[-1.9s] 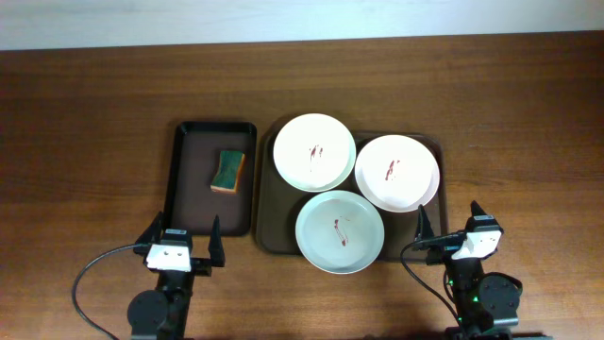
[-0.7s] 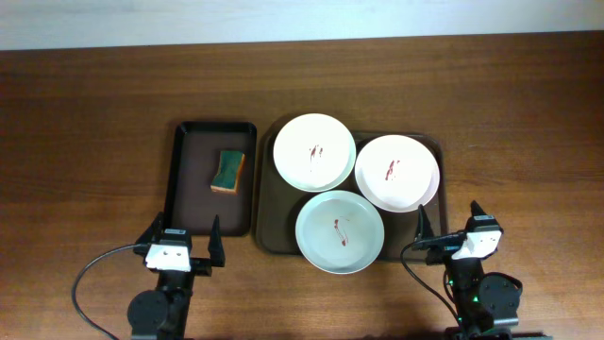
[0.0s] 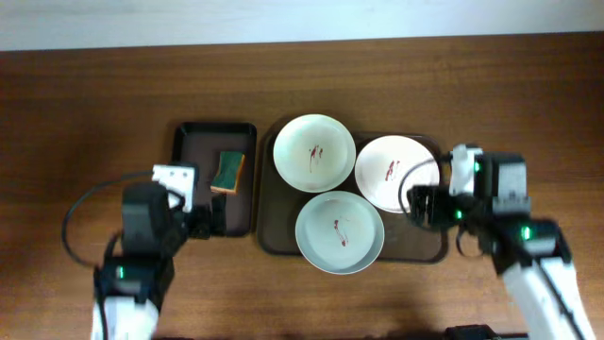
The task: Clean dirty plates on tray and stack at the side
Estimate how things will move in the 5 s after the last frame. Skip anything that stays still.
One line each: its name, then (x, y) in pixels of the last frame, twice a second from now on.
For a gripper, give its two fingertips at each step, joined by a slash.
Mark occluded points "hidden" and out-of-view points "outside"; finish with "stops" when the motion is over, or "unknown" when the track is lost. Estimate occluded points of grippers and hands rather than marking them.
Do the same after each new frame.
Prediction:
green and orange sponge: (227, 172) (227, 172) (228, 172) (228, 172) (228, 173) (224, 172) (222, 192) (221, 171) (215, 108) (210, 87) (214, 99)
robot's left gripper: (176, 193)/(224, 197) (185, 146)/(231, 151) (223, 166)/(242, 170) (226, 169)/(242, 172) (225, 171)/(233, 172) (222, 165)/(222, 165) (224, 194)/(224, 194) (219, 173)/(219, 173) (209, 110)/(209, 110) (205, 89)/(205, 89) (207, 98)/(207, 98)
robot's right gripper: (408, 193)/(454, 191) (391, 193)/(433, 192) (391, 193)/(433, 192) (391, 193)/(433, 192) (391, 193)/(433, 192) (391, 193)/(433, 192) (388, 220)/(410, 223) (374, 225)/(374, 225) stops

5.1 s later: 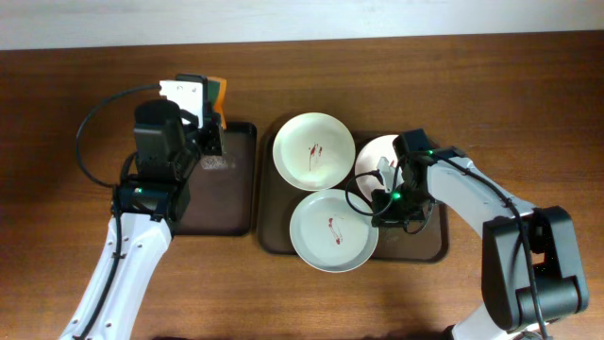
green and orange sponge: (215, 102) (229, 167) (246, 181) (293, 180) (332, 222) (296, 211) (259, 199) (230, 189) (231, 185) stops
light blue plate: (334, 230) (334, 230) (334, 230) (334, 230) (334, 231) (334, 231) (334, 231) (339, 228) (359, 210) (352, 185) (359, 169)
robot's left gripper: (208, 107)/(208, 107) (228, 165)/(228, 165) (250, 177)/(250, 177) (295, 179)/(295, 179) (346, 228)/(346, 228) (324, 217)/(324, 217) (259, 183)/(259, 183) (234, 187)/(234, 187) (229, 178)/(243, 181) (220, 176)/(241, 178) (216, 177)/(240, 180)
robot's right gripper: (374, 224)/(374, 224) (374, 224)/(374, 224) (374, 224)/(374, 224) (374, 224)/(374, 224) (374, 224)/(374, 224) (373, 224)/(373, 224) (369, 226)/(378, 226) (377, 227)/(377, 227) (405, 200)/(405, 200) (395, 164)/(395, 164) (387, 154)/(387, 154)

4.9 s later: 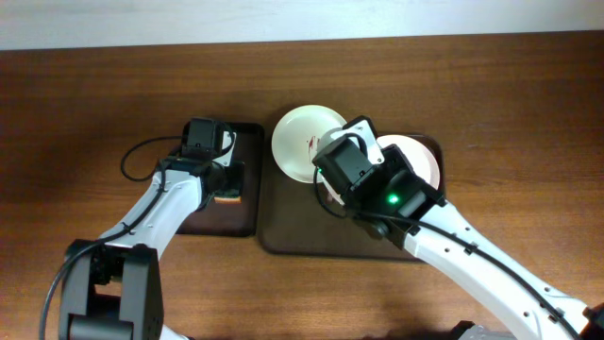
green and orange sponge: (228, 183) (229, 183) (229, 183) (230, 182) (232, 179) (233, 177) (233, 178) (247, 175) (245, 145) (234, 121) (231, 117)
light blue plate: (347, 170) (408, 167) (469, 165) (492, 164) (490, 165) stops
cream plate: (312, 144) (312, 144) (312, 144) (312, 144) (312, 144) (312, 144) (316, 168) (324, 194) (326, 200) stops
robot's left gripper: (216, 177)/(240, 180) (221, 178)/(242, 180) (226, 180)/(240, 181) (227, 180)/(242, 181) (232, 183)/(239, 183) (232, 176)/(232, 176) (231, 177)/(231, 177) (247, 174)/(247, 174) (243, 148)/(243, 148) (225, 122)/(225, 122) (223, 121)/(223, 121)
robot's right gripper: (386, 156)/(386, 156) (398, 149)/(398, 149) (521, 166)/(521, 166) (509, 165)/(516, 174) (372, 152)/(382, 152) (341, 141)/(358, 138) (350, 158)/(350, 158) (366, 191)/(366, 191) stops

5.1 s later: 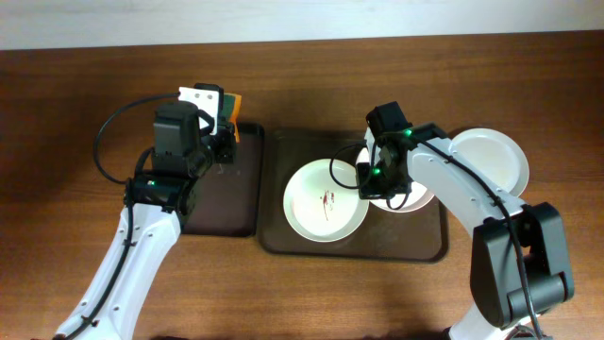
green and orange sponge: (230, 117) (230, 126) (251, 163) (299, 186) (319, 200) (312, 205) (306, 201) (314, 214) (306, 212) (301, 211) (299, 210)
cream plate: (326, 200) (326, 200) (326, 200) (323, 209) (318, 213) (313, 213) (312, 213) (311, 214) (305, 213) (307, 212) (315, 212)
robot's left gripper: (223, 121)/(223, 121) (223, 128)/(223, 128) (235, 168)/(235, 168) (310, 185)/(310, 185) (324, 202)/(324, 202) (306, 207)/(306, 207) (303, 192)/(303, 192) (318, 216)/(318, 216) (301, 211)/(301, 211) stops
robot's right gripper: (366, 194)/(367, 194) (366, 194)/(366, 194) (366, 194)/(366, 194) (366, 199)/(366, 199) (355, 210)/(355, 210) (355, 210)/(355, 210) (353, 211)/(357, 211) (354, 212)/(358, 212) (350, 213)/(361, 213) (341, 217)/(347, 217) (354, 214)/(354, 214)

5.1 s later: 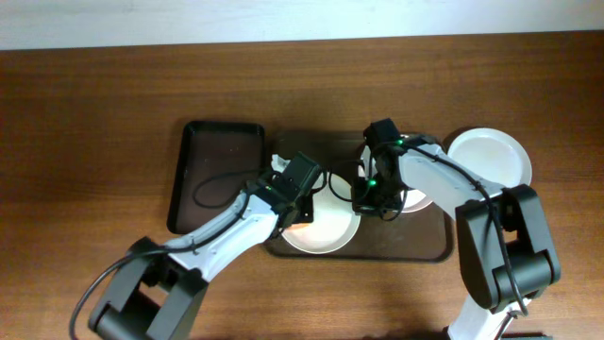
green and orange sponge: (299, 210) (255, 185) (227, 182) (215, 191) (213, 198) stops
cream plate: (317, 212) (327, 198) (342, 177) (359, 153) (367, 140) (412, 138) (478, 153) (492, 168) stops
robot's left gripper: (293, 207)/(293, 207) (259, 181)/(259, 181) (219, 173)/(219, 173) (214, 188)/(214, 188) (213, 193)/(213, 193) (213, 199)/(213, 199) stops
robot's right gripper: (358, 213)/(358, 213) (359, 204)/(359, 204) (396, 163)/(396, 163) (396, 141)/(396, 141) (400, 135)/(401, 135) (452, 147)/(453, 147) (531, 176)/(531, 176) (495, 209)/(496, 210) (465, 222)/(465, 222) (442, 196)/(442, 196) (438, 194)/(438, 194)

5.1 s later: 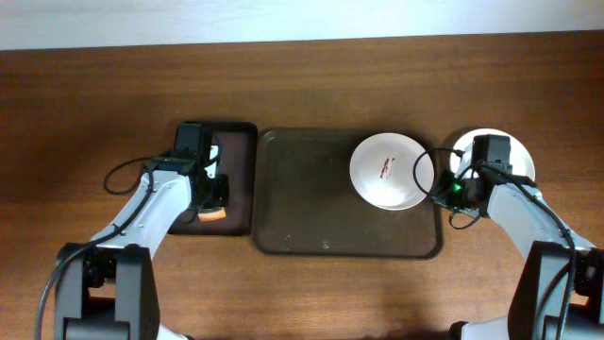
green and orange sponge: (212, 200) (212, 200) (212, 200) (214, 198) (215, 195) (215, 195) (214, 183) (210, 127) (203, 111) (222, 131) (242, 151)
pale pink plate: (392, 171) (392, 171) (386, 170) (379, 169) (377, 169) (359, 175) (321, 188) stops
small black tray: (211, 178) (211, 178) (205, 178) (198, 178) stops
large brown tray: (347, 193) (347, 193) (341, 192) (334, 192) stops
robot's left gripper: (213, 199)/(213, 199) (213, 199)/(213, 199) (213, 199)/(213, 199) (213, 194)/(213, 194) (216, 194)/(216, 194) (216, 194)/(216, 194) (216, 179)/(216, 179) (203, 132)/(203, 132) (195, 118)/(195, 118) (195, 118)/(195, 118) (215, 172)/(215, 172)
robot's right gripper: (436, 194)/(436, 194) (445, 185)/(445, 185) (432, 189)/(433, 190) (428, 184)/(432, 185) (412, 185)/(420, 187) (411, 188)/(411, 188) (360, 191)/(360, 191) stops

